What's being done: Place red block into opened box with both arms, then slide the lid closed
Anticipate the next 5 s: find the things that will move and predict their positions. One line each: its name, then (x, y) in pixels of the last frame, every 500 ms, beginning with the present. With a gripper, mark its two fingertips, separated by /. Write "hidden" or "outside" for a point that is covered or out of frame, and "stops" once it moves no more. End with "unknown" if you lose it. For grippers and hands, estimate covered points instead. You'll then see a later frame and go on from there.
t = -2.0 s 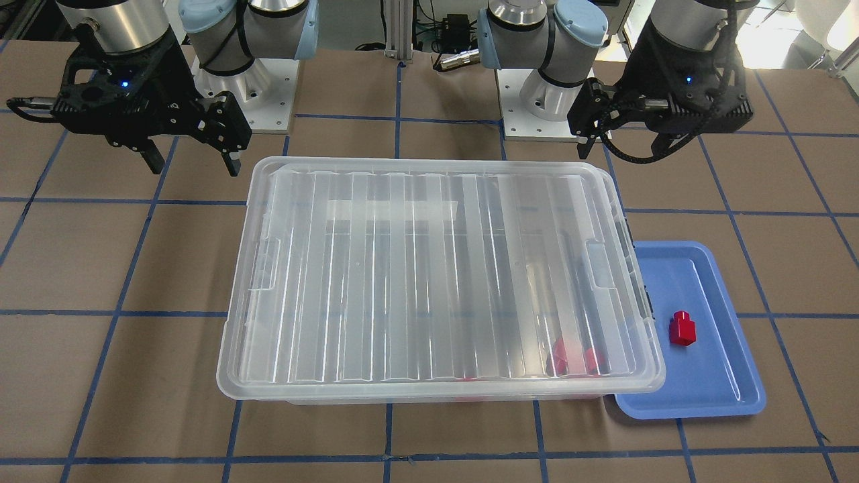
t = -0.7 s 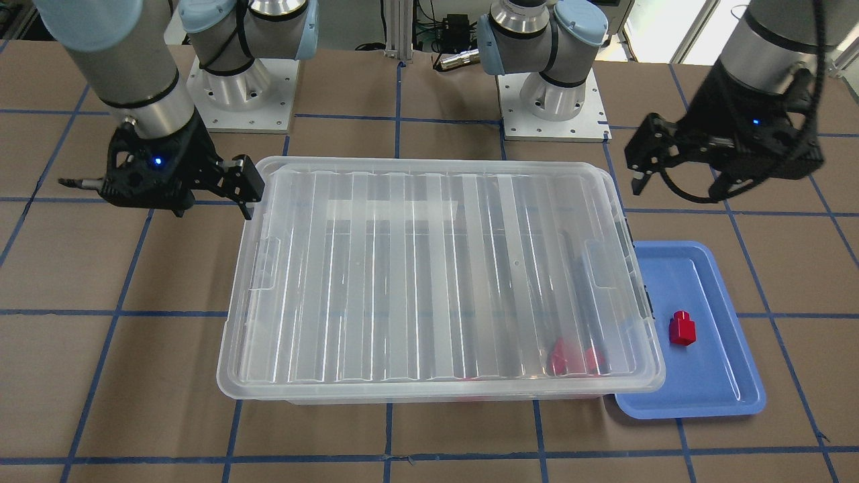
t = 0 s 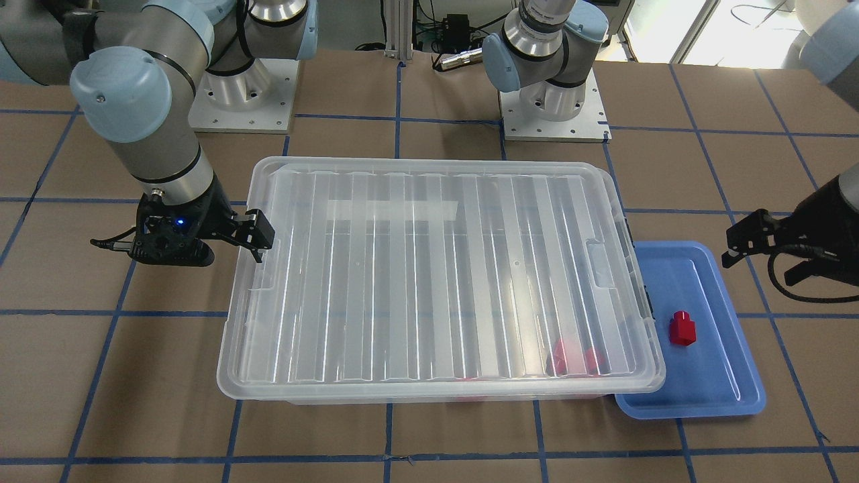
clear plastic lid: (438, 276) (413, 276) (385, 276) (346, 276) (312, 275) (304, 274) (295, 274) stops
red block: (682, 329) (682, 329) (682, 329) (682, 329) (683, 326) (686, 314) (689, 302) (638, 292) (587, 283) (550, 276) (547, 275)
robot's left gripper: (782, 278)/(724, 262) (756, 313)/(705, 298) (732, 324)/(685, 311) (710, 329)/(667, 319) (699, 328)/(671, 322) (724, 327)/(705, 323) (693, 293)/(670, 290) (612, 266)/(590, 266) (573, 270)/(554, 270) (557, 273)/(538, 273) (548, 274)/(530, 274)
robot's right gripper: (258, 256)/(200, 254) (240, 260)/(180, 255) (204, 262)/(142, 252) (157, 262)/(94, 249) (130, 259)/(66, 248) (114, 254)/(49, 241) (112, 252)/(46, 239) (129, 198)/(60, 189) (204, 156)/(133, 148) (236, 154)/(165, 147) (236, 155)/(165, 148)

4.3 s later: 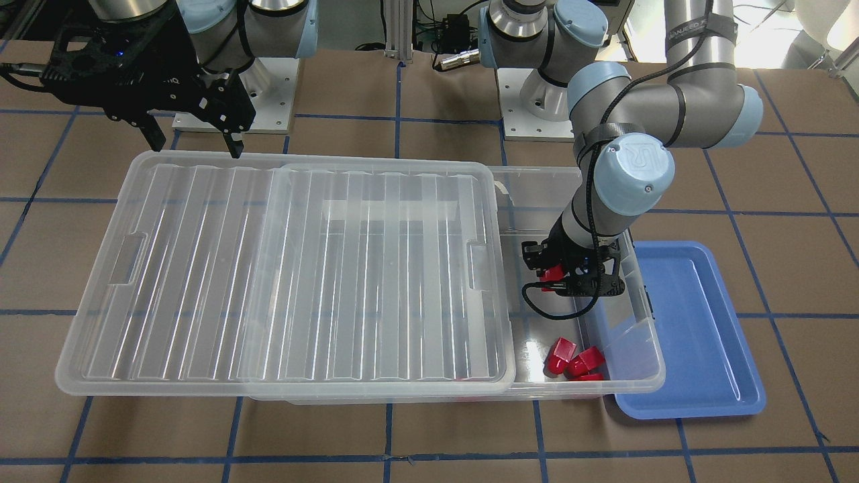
clear plastic lid: (295, 274) (295, 274) (295, 274) (295, 274) (295, 274) (295, 274) (295, 274) (295, 274) (300, 274) (344, 275) (387, 276)
robot's left gripper: (559, 271)/(540, 271) (553, 274)/(535, 275) (545, 270)/(528, 270) (547, 265)/(529, 266) (576, 269)/(533, 271) (618, 224)/(559, 226) (635, 178)/(570, 177) (633, 176)/(568, 175) (636, 176)/(570, 175) (644, 172)/(578, 173) (645, 168)/(579, 169)
robot's right gripper: (235, 154)/(164, 147) (236, 155)/(164, 148) (238, 157)/(168, 149) (239, 158)/(169, 150) (238, 158)/(168, 150) (170, 167)/(98, 160) (61, 199)/outside (92, 232)/(26, 233) (105, 237)/(43, 236) (141, 242)/(84, 239) (188, 245)/(133, 241)

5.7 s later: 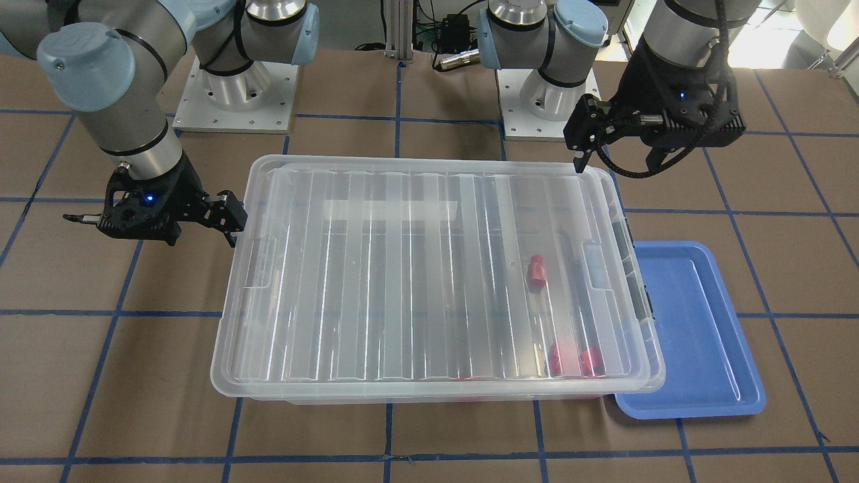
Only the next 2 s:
robot's right gripper: (233, 242)/(177, 240) (215, 213)/(152, 211) (227, 155)/(161, 149) (268, 160)/(201, 154) (270, 162)/(204, 156)

